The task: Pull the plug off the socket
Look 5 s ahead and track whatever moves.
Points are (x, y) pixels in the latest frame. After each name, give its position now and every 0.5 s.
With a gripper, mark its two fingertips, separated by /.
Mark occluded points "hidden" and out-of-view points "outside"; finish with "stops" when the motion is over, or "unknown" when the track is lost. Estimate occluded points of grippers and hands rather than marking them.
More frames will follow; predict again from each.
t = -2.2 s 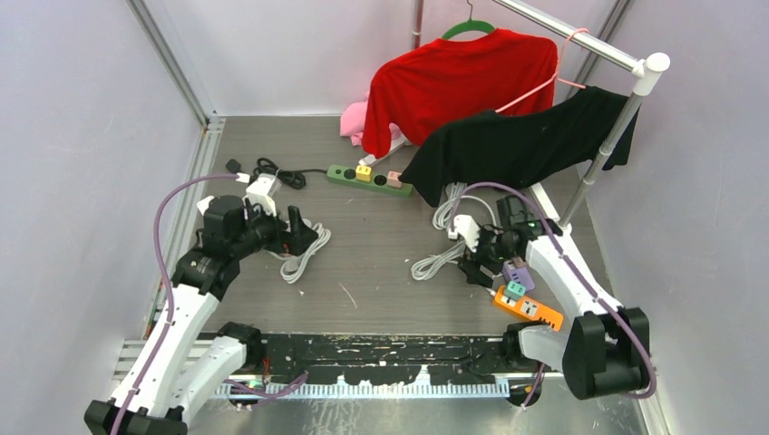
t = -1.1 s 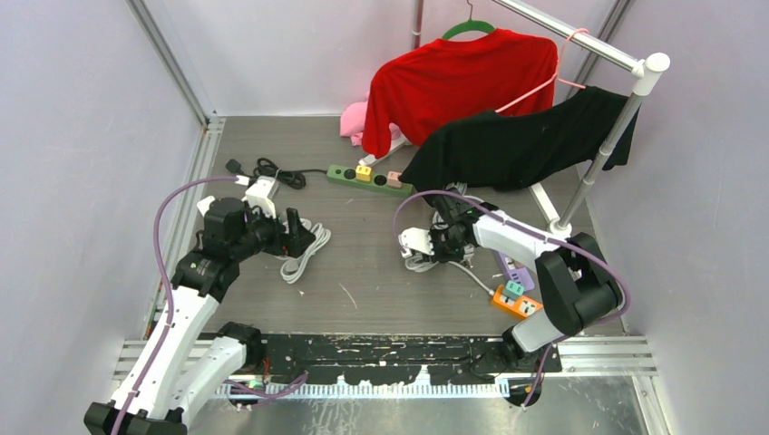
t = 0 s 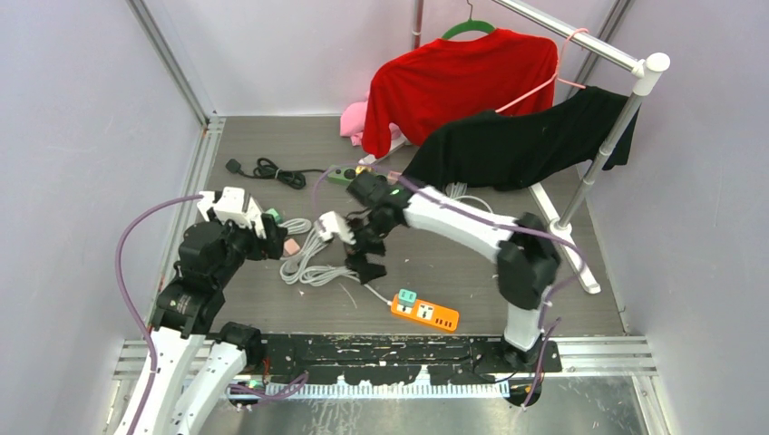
orange power strip: (424, 312) (424, 312) (424, 312) (425, 311) (428, 306) (439, 293) (450, 286) (452, 288) (450, 291) stops
teal plug: (407, 297) (407, 297) (407, 297) (408, 296) (409, 294) (420, 282) (430, 276) (431, 278) (430, 282) stops
grey coiled cord of orange strip: (332, 275) (336, 274) (337, 273) (338, 273) (339, 273) (346, 272) (355, 271) stops
robot's left gripper: (254, 223)/(287, 228) (316, 224)/(333, 234) (371, 277)/(382, 302) (364, 279)/(376, 306) (352, 275)/(366, 303) (356, 285)/(369, 311) (379, 274)/(391, 307) (400, 274)/(411, 308) (414, 274)/(424, 306) (421, 278)/(429, 303) (422, 282)/(429, 304)
robot's right gripper: (362, 281)/(353, 250) (432, 274)/(434, 241) (432, 290)/(433, 258) (414, 311)/(411, 279) (408, 299)/(407, 281) (421, 287)/(420, 275) (435, 286)/(432, 272) (432, 290)/(429, 276) stops

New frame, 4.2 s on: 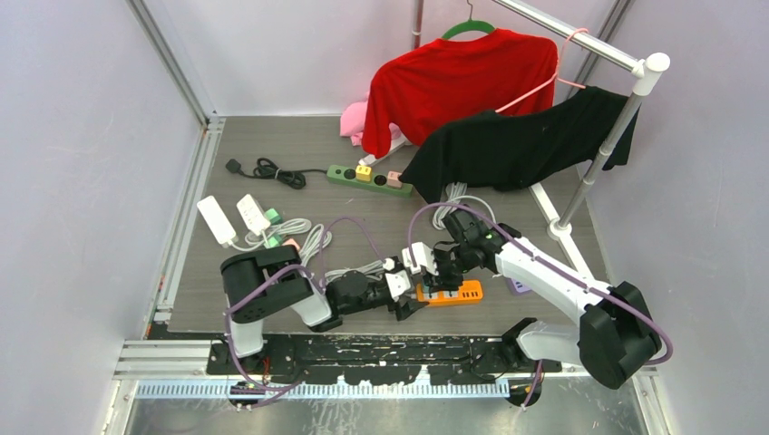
teal plug: (429, 284) (429, 285) (429, 285) (428, 282) (427, 277) (427, 280) (424, 281) (423, 267) stops
robot's left gripper: (420, 273)/(430, 302) (421, 280)/(429, 303) (425, 288)/(428, 301) (424, 288)/(428, 304) (420, 281)/(425, 297) (421, 280)/(426, 296) (415, 280)/(421, 294) (407, 265)/(420, 289) (381, 262)/(400, 281) (381, 268)/(405, 273) (394, 269)/(422, 276)
robot's right gripper: (429, 290)/(427, 280) (429, 289)/(427, 278) (429, 290)/(427, 279) (426, 289)/(425, 279) (425, 285)/(423, 274) (426, 281)/(425, 271) (424, 287)/(422, 276) (422, 272)/(423, 262) (416, 266)/(420, 259) stops

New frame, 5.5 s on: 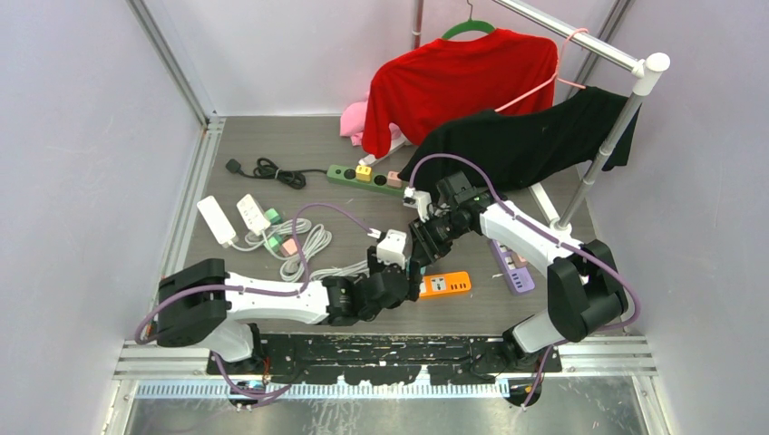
teal plug: (419, 267) hidden hidden hidden hidden hidden hidden hidden hidden (304, 236) (304, 236)
robot's left gripper: (396, 267)/(421, 274) (409, 264)/(424, 268) (407, 262)/(426, 268) (409, 263)/(422, 268) (359, 249)/(373, 251) (291, 233)/(304, 228) (281, 231)/(308, 223) (284, 228)/(315, 217) (331, 248)/(350, 247) (366, 264)/(382, 280) (363, 258)/(379, 279)
robot's right gripper: (411, 268)/(416, 264) (412, 267)/(417, 263) (411, 266)/(417, 262) (410, 265)/(417, 259) (410, 264)/(420, 254) (412, 264)/(422, 254) (413, 264)/(423, 254) (414, 267)/(423, 257) (417, 267)/(423, 255) (422, 262)/(428, 250) (427, 257)/(433, 244)

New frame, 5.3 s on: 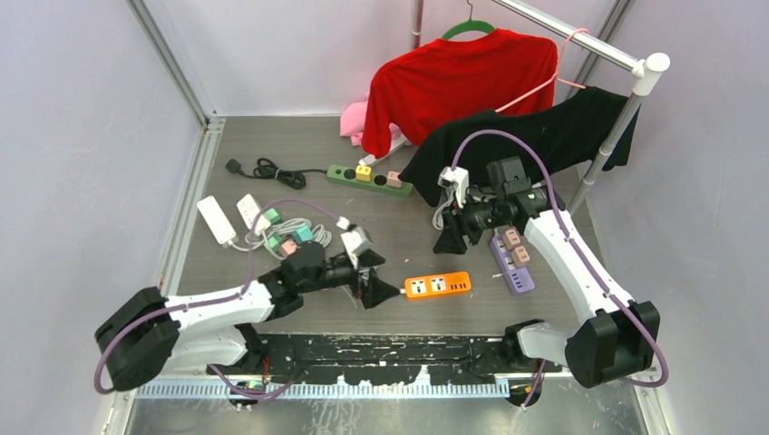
orange power strip: (437, 285) (437, 285) (438, 285) (413, 268) (369, 239) (324, 209) (319, 209) stops
grey coiled cord of orange strip: (342, 274) hidden hidden hidden hidden (297, 284) (321, 283) (340, 282) stops
grey coiled cord of white strip: (305, 254) (305, 254) (305, 254) (300, 256) (292, 261) (283, 267) stops
white power strip B: (254, 215) (254, 215) (254, 215) (254, 214) (254, 212) (254, 210) (241, 213) (232, 215) hidden (232, 215) (232, 215)
robot's left gripper: (386, 262)/(399, 290) (409, 270)/(413, 306) (421, 275)/(423, 297) (410, 277)/(415, 294) (363, 241)/(378, 248) (312, 221)/(327, 216) (303, 219)/(327, 210) (298, 207)/(329, 197) (336, 165)/(366, 176) (338, 180)/(366, 197) (333, 178)/(362, 196)
robot's right gripper: (434, 249)/(442, 236) (445, 242)/(454, 231) (445, 242)/(454, 231) (445, 243)/(454, 231) (445, 243)/(454, 231) (445, 243)/(454, 231) (445, 243)/(454, 231) (446, 244)/(455, 232) (455, 238)/(465, 227) (462, 240)/(472, 225) (469, 238)/(481, 224)

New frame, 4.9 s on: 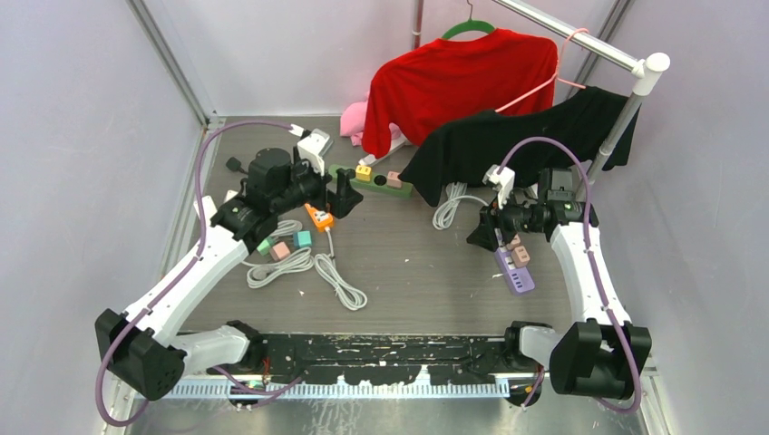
purple power strip: (512, 264) (512, 264) (512, 264) (512, 264) (512, 264) (512, 264) (507, 265) (482, 267) (467, 271) (454, 275) (441, 278)
pinkish-brown plug A: (520, 255) (520, 255) (520, 255) (520, 255) (520, 255) (520, 255) (515, 255) (490, 258) (473, 261) (459, 265) (445, 269)
pinkish-brown plug B: (512, 238) (512, 238) (512, 238) (512, 238) (512, 238) (512, 238) (512, 238) hidden hidden hidden (424, 260)
grey coiled cord of purple strip: (451, 205) (451, 205) (451, 205) (451, 205) (451, 205) (451, 205) (444, 206) (413, 210) (399, 210) (390, 210) (381, 209)
robot's left gripper: (333, 178)/(362, 196) (333, 179)/(362, 196) (333, 179)/(362, 196) (334, 179)/(363, 197) (335, 179)/(363, 197) (335, 180)/(363, 197) (335, 180)/(363, 197) (335, 180)/(363, 197) (322, 175)/(353, 193) (326, 177)/(356, 197) (368, 204)/(379, 234)
robot's right gripper: (467, 239)/(479, 224) (472, 238)/(485, 223) (478, 240)/(492, 225) (482, 240)/(498, 224) (493, 234)/(513, 219) (500, 247)/(521, 233) (492, 260)/(515, 243) (473, 261)/(482, 248) (421, 281)/(423, 263) (432, 261)/(442, 237) (444, 280)/(446, 247)

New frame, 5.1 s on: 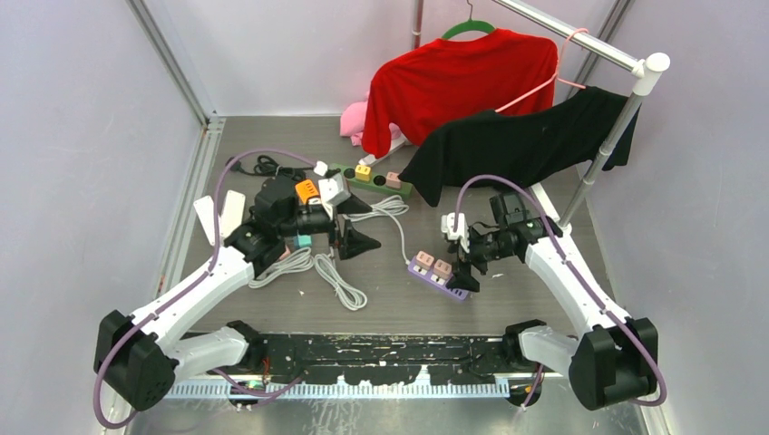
purple power strip: (439, 279) (438, 279) (436, 281) (436, 289) (435, 296) stops
pinkish-brown plug A: (442, 269) (441, 270) (438, 272) (436, 281) (435, 289) (435, 290) (435, 289) (436, 289) stops
pinkish-brown plug B: (424, 260) (422, 261) (419, 266) (418, 278) (418, 289) stops
grey coiled cord of purple strip: (380, 209) (379, 209) (378, 211) (372, 222) (366, 234) stops
robot's left gripper: (373, 211)/(381, 243) (376, 212)/(382, 249) (385, 231)/(385, 270) (411, 268)/(409, 300) (420, 276)/(422, 302) (418, 275)/(422, 296) (415, 280)/(418, 298) (418, 285)/(419, 294) stops
robot's right gripper: (446, 284)/(447, 252) (442, 283)/(442, 262) (439, 280)/(438, 267) (439, 292)/(434, 280) (439, 295)/(433, 284) (439, 295)/(433, 284) (438, 295)/(433, 284) (439, 300)/(431, 282) (436, 294)/(432, 283) (435, 291)/(431, 280) (441, 290)/(437, 279)

